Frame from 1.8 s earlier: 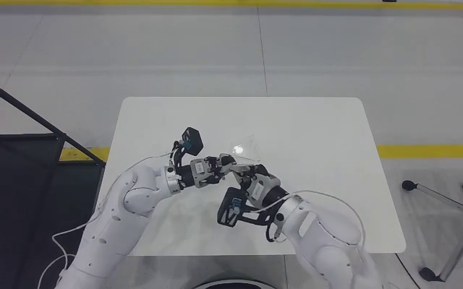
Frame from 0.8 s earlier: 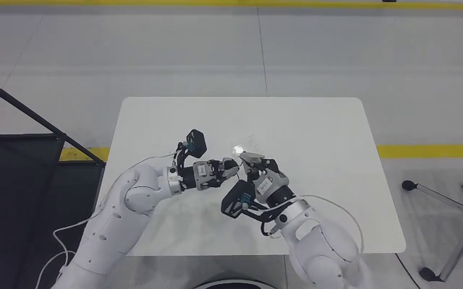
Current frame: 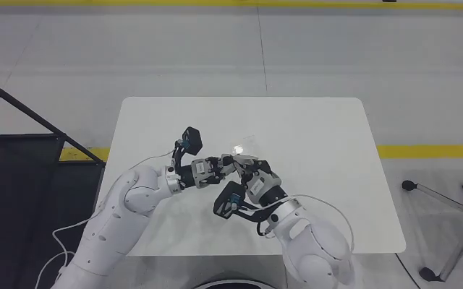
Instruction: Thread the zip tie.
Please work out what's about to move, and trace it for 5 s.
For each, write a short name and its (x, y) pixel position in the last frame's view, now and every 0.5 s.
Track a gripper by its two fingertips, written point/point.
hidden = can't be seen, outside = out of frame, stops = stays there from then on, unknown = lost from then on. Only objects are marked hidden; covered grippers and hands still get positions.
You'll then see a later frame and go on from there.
black zip tie: (236, 165) (232, 160) (230, 157) (235, 164) (240, 173) stops
robot's left gripper: (239, 162)/(239, 162) (232, 152)/(232, 152) (229, 149)/(229, 149) (239, 162)/(239, 162) (243, 170)/(244, 171) (244, 171)/(244, 172) (244, 173)/(244, 173) (245, 173)/(245, 174) (243, 170)/(243, 170) stops
robot's right gripper: (236, 155)/(236, 155) (227, 187)/(256, 148) (239, 205)/(268, 156) (238, 193)/(269, 145) (234, 194)/(256, 154) (236, 180)/(243, 168) (238, 176)/(238, 175) (237, 173)/(238, 173) (236, 179)/(247, 161) (239, 209)/(259, 163) (232, 195)/(242, 171)

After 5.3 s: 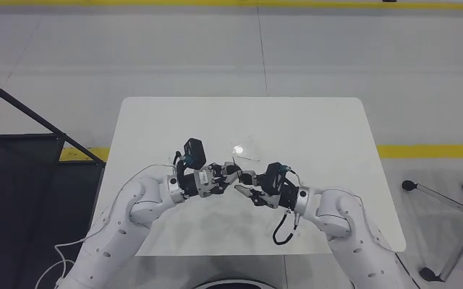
black zip tie: (237, 171) (237, 171) (237, 170) (241, 168) (234, 184) (230, 187) (228, 186) (226, 186) (229, 184) (231, 182) (228, 177)
robot's left gripper: (242, 169)/(243, 170) (242, 169)/(242, 169) (241, 168)/(242, 168) (218, 146)/(232, 177) (208, 144)/(209, 167) (213, 148)/(211, 167) (227, 162)/(210, 165) (235, 166)/(230, 167) (234, 166)/(230, 166) (232, 165)/(231, 165) (228, 159)/(228, 159)
robot's right gripper: (234, 189)/(239, 175) (237, 182)/(237, 181) (237, 180)/(238, 180) (245, 174)/(245, 173) (235, 193)/(235, 193) stops

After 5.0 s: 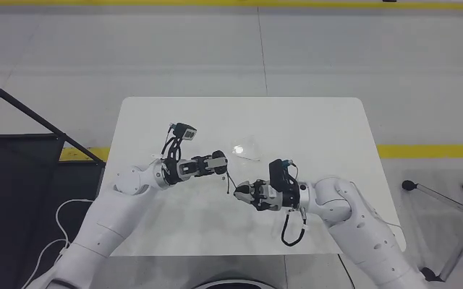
black zip tie: (228, 177) (225, 176) (234, 189) (237, 178) (240, 160) (244, 157) (245, 152) (246, 147) (247, 146) (247, 144) (253, 141)
robot's left gripper: (228, 159)/(228, 159) (217, 149)/(217, 149) (213, 145)/(213, 145) (212, 143)/(210, 143) (210, 142)/(202, 148) (209, 143)/(203, 147) (203, 135)/(197, 130) stops
robot's right gripper: (233, 194)/(233, 193) (231, 200)/(231, 200) (233, 207)/(233, 207) (241, 202)/(241, 201) (251, 176)/(251, 176) (254, 175)/(254, 174) (272, 169)/(272, 169) (264, 157)/(264, 156) (261, 157)/(261, 157) (256, 162)/(261, 151) (254, 159)/(265, 140)

